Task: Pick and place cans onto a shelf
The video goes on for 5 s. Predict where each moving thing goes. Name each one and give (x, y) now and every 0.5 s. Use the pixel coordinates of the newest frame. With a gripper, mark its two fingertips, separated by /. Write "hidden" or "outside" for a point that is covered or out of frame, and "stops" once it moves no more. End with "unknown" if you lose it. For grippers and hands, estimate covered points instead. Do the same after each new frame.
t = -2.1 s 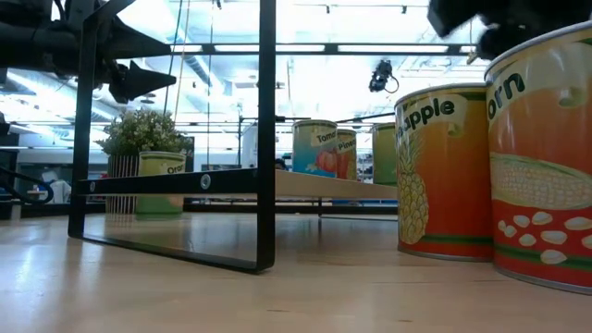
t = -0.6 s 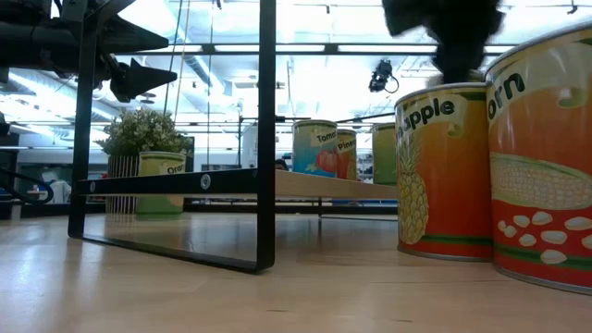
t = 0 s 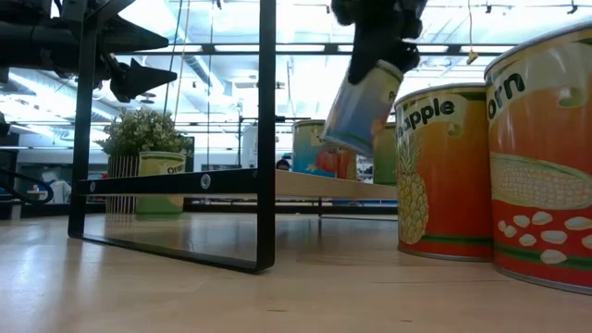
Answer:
blue-purple peach can: (362, 108) (372, 130) (372, 138) (373, 145) stops
robot's left gripper: (177, 76)/(169, 44) (177, 76)/(169, 44) (177, 82)/(169, 51) (177, 83)/(169, 52) (177, 83)/(169, 52) (177, 84)/(169, 53) (176, 86)/(169, 55) stops
robot's right gripper: (352, 84)/(366, 102) (359, 114)/(368, 119) (356, 124)/(367, 128) (350, 127)/(360, 125) (318, 98)/(330, 97) (280, 107)/(289, 96) (298, 132)/(303, 116) (282, 106)/(291, 94) (282, 97)/(288, 91) (319, 67)/(316, 96) (402, 53)/(394, 88)

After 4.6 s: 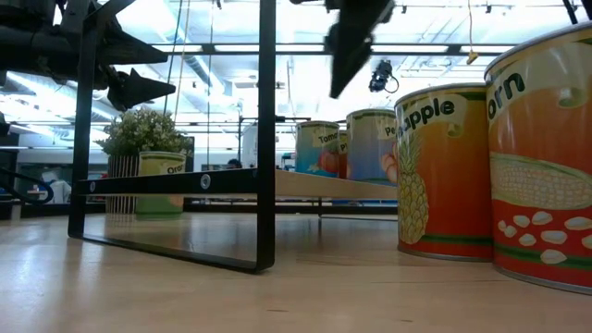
red pineapple can: (448, 172) (454, 173) (460, 173) (463, 174) (442, 161) (366, 106) (347, 112) (351, 131) (344, 136) (326, 137) (325, 138)
red-orange corn can: (553, 159) (558, 159) (562, 159) (567, 159) stops
robot's right gripper: (338, 68)/(333, 97) (376, 45)/(375, 83) (387, 96)/(390, 130) (458, 146)/(449, 166) (443, 127)/(437, 149) (369, 74)/(345, 92) (369, 99)/(331, 109) (367, 115)/(322, 117) (378, 124)/(338, 113) (348, 119)/(335, 111) (355, 105)/(341, 104)

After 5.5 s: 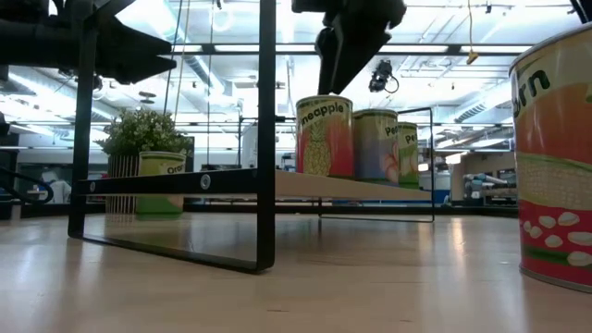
robot's left gripper: (177, 64)/(172, 48) (176, 55)/(172, 40) (179, 82)/(189, 68) (186, 103)/(202, 90) (180, 117)/(196, 101) (185, 123)/(203, 106) (163, 132)/(178, 119) (129, 131)/(139, 109) (118, 154)/(121, 146) (125, 178)/(126, 180) (145, 181)/(150, 182)
robot's right gripper: (333, 94)/(320, 99) (303, 91)/(295, 97) (309, 83)/(301, 88) (324, 79)/(330, 80) (336, 86)/(343, 86) (374, 69)/(380, 72) (390, 67)/(393, 72) (396, 66)/(395, 71) (396, 52)/(394, 59) (396, 55)/(394, 60) (395, 49)/(391, 56)

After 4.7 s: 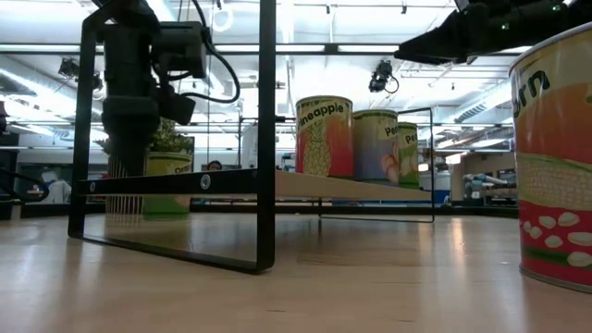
green can of oranges: (167, 185) (172, 185) (176, 186) (176, 186) (176, 186) (181, 186) (181, 186) (181, 186) (184, 186) (192, 187) (222, 138)
robot's left gripper: (140, 182)/(142, 182) (149, 181)/(154, 181) (153, 180)/(157, 180) (153, 180)/(157, 180) (152, 181)/(157, 180) (159, 179)/(164, 179) (160, 177)/(165, 180) (164, 174)/(169, 180) (181, 176)/(188, 181) (197, 182)/(201, 185) (211, 157)/(214, 157)

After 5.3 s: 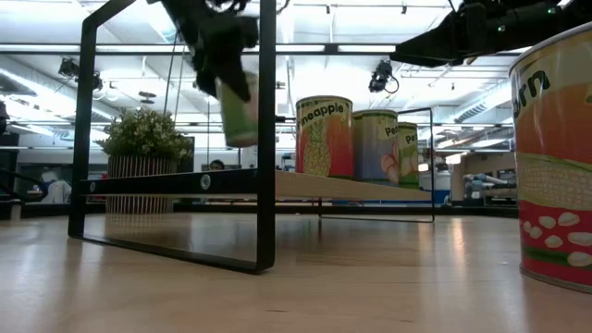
red pineapple can: (325, 138) (337, 138) stops
green can of oranges: (240, 109) (264, 108) (276, 124) (284, 140) (285, 141) (284, 141) (284, 142) (284, 142) (285, 142) stops
robot's left gripper: (242, 112)/(250, 100) (265, 114)/(276, 95) (275, 129)/(276, 124) (289, 141)/(295, 141) (286, 142)/(292, 142) (288, 134)/(292, 134) (282, 107)/(285, 100) (252, 108)/(252, 105) (256, 107)/(263, 112) (261, 107)/(268, 112) (228, 59)/(240, 33)

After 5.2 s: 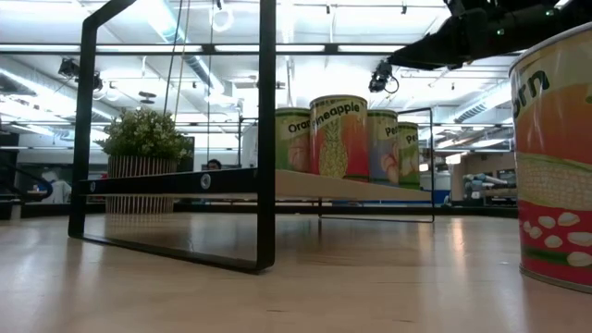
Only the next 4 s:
robot's right gripper: (393, 56)/(386, 61) (386, 53)/(381, 60) (381, 43)/(375, 54) stops

